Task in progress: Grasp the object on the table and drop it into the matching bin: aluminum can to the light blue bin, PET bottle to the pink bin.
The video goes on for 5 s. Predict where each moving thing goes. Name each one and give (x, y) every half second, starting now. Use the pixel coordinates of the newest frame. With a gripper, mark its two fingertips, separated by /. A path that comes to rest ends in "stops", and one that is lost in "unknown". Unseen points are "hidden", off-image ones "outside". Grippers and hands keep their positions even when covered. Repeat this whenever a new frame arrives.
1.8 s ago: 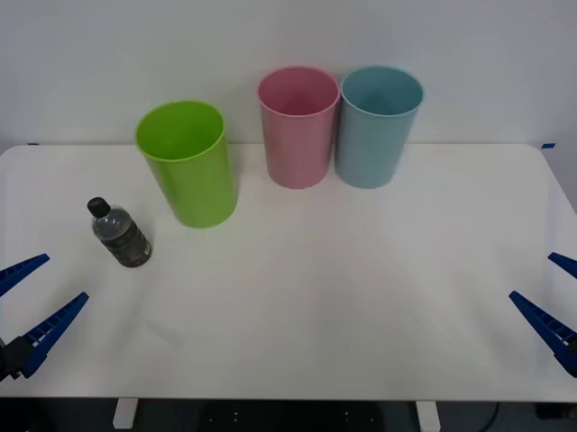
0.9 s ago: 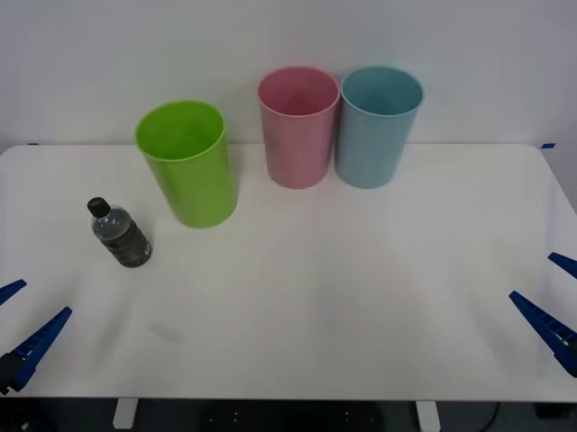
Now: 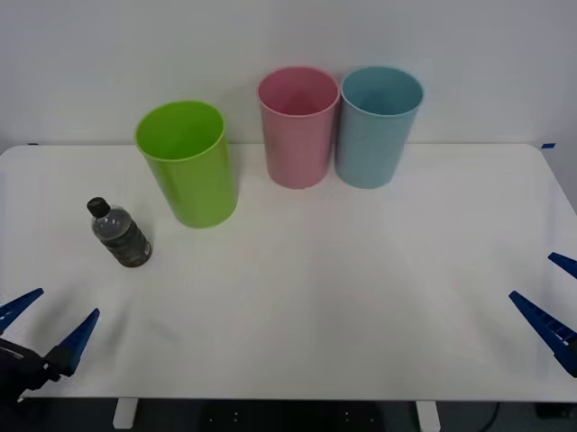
PET bottle with black cap and dark label: (121, 235) (121, 235) (121, 235) (121, 235) (121, 235) (121, 235) (121, 235) (123, 235) (116, 234) (97, 220) (68, 186)
robot's left gripper: (92, 311)/(40, 293) (117, 292)/(65, 280) (133, 273)/(86, 265) (144, 257)/(98, 250) (147, 246)/(102, 240) (152, 238)/(106, 233) (155, 232)/(109, 229) (142, 232)/(122, 230) (132, 232)/(122, 231) (115, 218)/(105, 217) (82, 195)/(72, 193)

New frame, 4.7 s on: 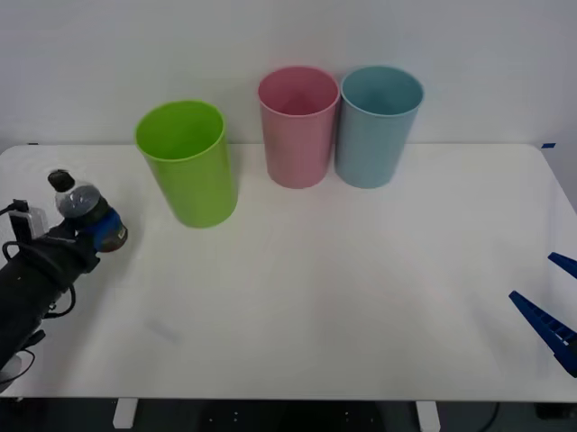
PET bottle with black cap and dark label: (90, 213) (56, 172) (23, 132) (11, 85) (67, 38) (150, 15) (212, 13) (253, 11) (280, 11) (306, 11) (307, 23)
robot's left gripper: (106, 210)/(97, 209) (62, 187)/(52, 186) (4, 138)/outside (5, 74)/outside (74, 22)/(65, 24) outside/(154, 2) (226, 2)/(216, 2) outside outside outside outside

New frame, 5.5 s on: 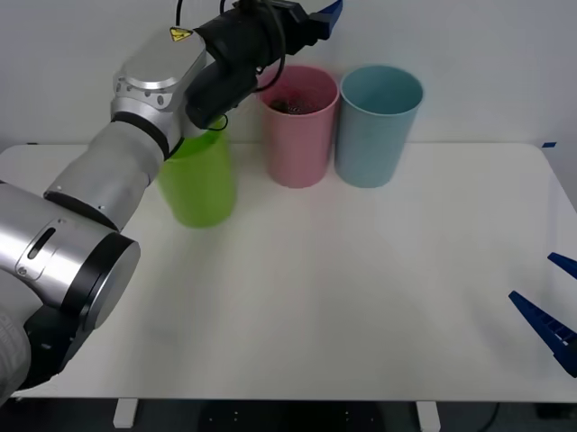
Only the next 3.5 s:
PET bottle with black cap and dark label: (294, 115) (295, 134) stops
robot's left gripper: outside outside (270, 13)/(226, 10) (209, 41)/(168, 32) (111, 88)/(72, 69) (45, 160)/(4, 129) (13, 234)/outside outside

